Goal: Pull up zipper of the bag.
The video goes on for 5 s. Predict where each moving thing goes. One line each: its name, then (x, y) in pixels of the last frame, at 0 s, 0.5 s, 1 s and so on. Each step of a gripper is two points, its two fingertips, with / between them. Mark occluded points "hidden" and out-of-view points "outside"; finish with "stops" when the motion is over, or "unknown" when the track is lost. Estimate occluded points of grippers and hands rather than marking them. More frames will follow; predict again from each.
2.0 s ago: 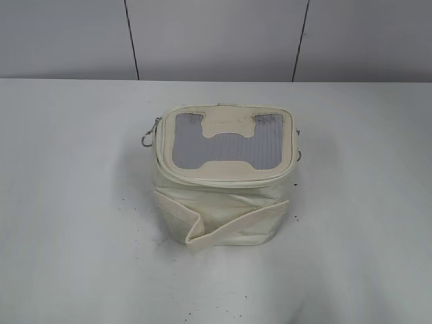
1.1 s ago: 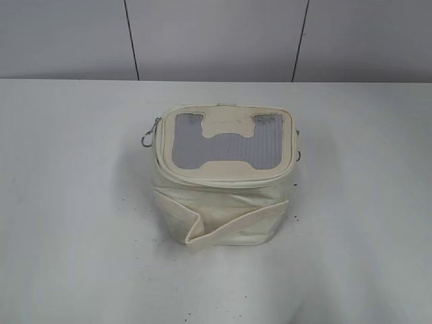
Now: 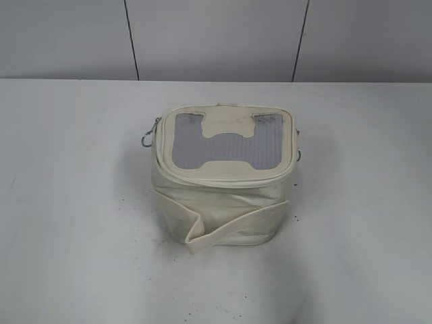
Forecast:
robot's left gripper: outside outside (4, 114)/(22, 114) (55, 96)/(69, 99) (101, 122)/(113, 127) (108, 128)/(121, 135) (99, 117)/(112, 128) (115, 121)/(130, 140) (123, 120)/(138, 140) (133, 122)/(146, 137) (142, 142)/(142, 142)
robot's right gripper: outside outside (320, 35)/(336, 21) (221, 67)/(232, 54) (177, 90)/(188, 78) (178, 116)/(187, 106) (181, 116)/(183, 114) stops

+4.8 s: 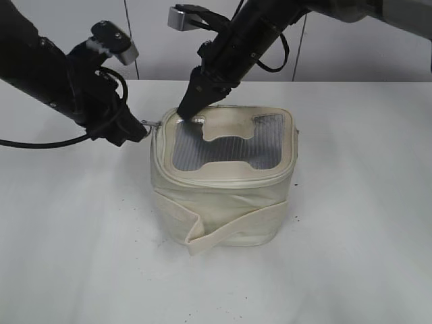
metal ring zipper pull: (146, 129) (148, 137) (160, 172) (184, 200) (233, 205) (231, 212) (225, 204) (225, 205) (225, 205) (225, 205) (228, 206)
robot's left gripper: (142, 135)/(142, 135) (137, 148)/(137, 148) (132, 179)/(132, 179) (180, 219)/(180, 219) (232, 218)/(232, 218) (223, 205)/(234, 218) (190, 96)/(208, 116) (166, 35)/(187, 46) (224, 68)/(242, 75) (243, 102)/(260, 108) (254, 120)/(265, 124)
robot's right gripper: (181, 116)/(183, 114) (185, 110)/(188, 108) (186, 110)/(188, 108) (186, 110)/(189, 108) (186, 110)/(189, 108) (184, 109)/(199, 104) (225, 68)/(248, 61) (307, 77)/(334, 75) (347, 135)/(378, 136) (352, 190)/(383, 192) (331, 169)/(359, 171)

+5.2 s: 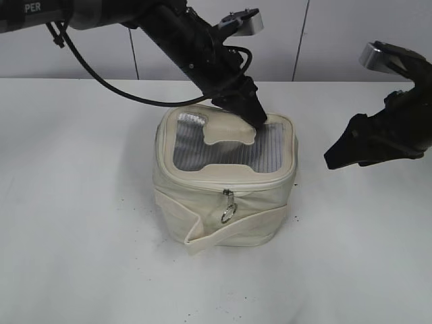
metal ring zipper pull: (229, 207) (229, 209) (227, 209) (228, 209) (228, 210) (229, 211) (229, 211) (221, 210) hidden hidden (212, 212)
metal ring zipper pull: hidden hidden hidden hidden hidden hidden (303, 201) (235, 209) hidden hidden (223, 212)
robot's left gripper: (259, 123)/(262, 124) (259, 125)/(261, 125) (258, 125)/(260, 126) (258, 125)/(260, 126) (258, 125)/(260, 126) (259, 125)/(260, 126) (259, 125)/(260, 126) (258, 125)/(260, 126) (258, 125)/(260, 125) (245, 120)/(260, 125) (171, 73)/(191, 82)
robot's right gripper: (329, 163)/(355, 162) (304, 171)/(324, 163) (285, 166)/(301, 157) (286, 159)/(286, 158) (307, 166)/(307, 166) (314, 196)/(314, 196) (318, 228)/(318, 228) (228, 231)/(229, 231) (203, 226)/(207, 224) (228, 193)/(269, 180) (365, 174)/(410, 166)

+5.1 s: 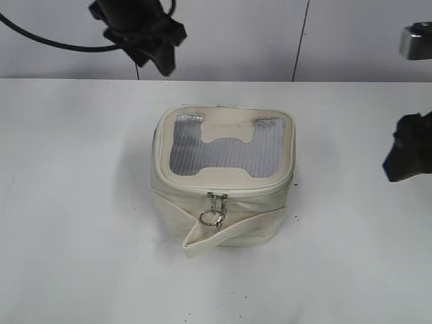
robot's left gripper: (150, 61)/(172, 70) outside outside outside stops
robot's right gripper: (389, 174)/outside outside outside stops

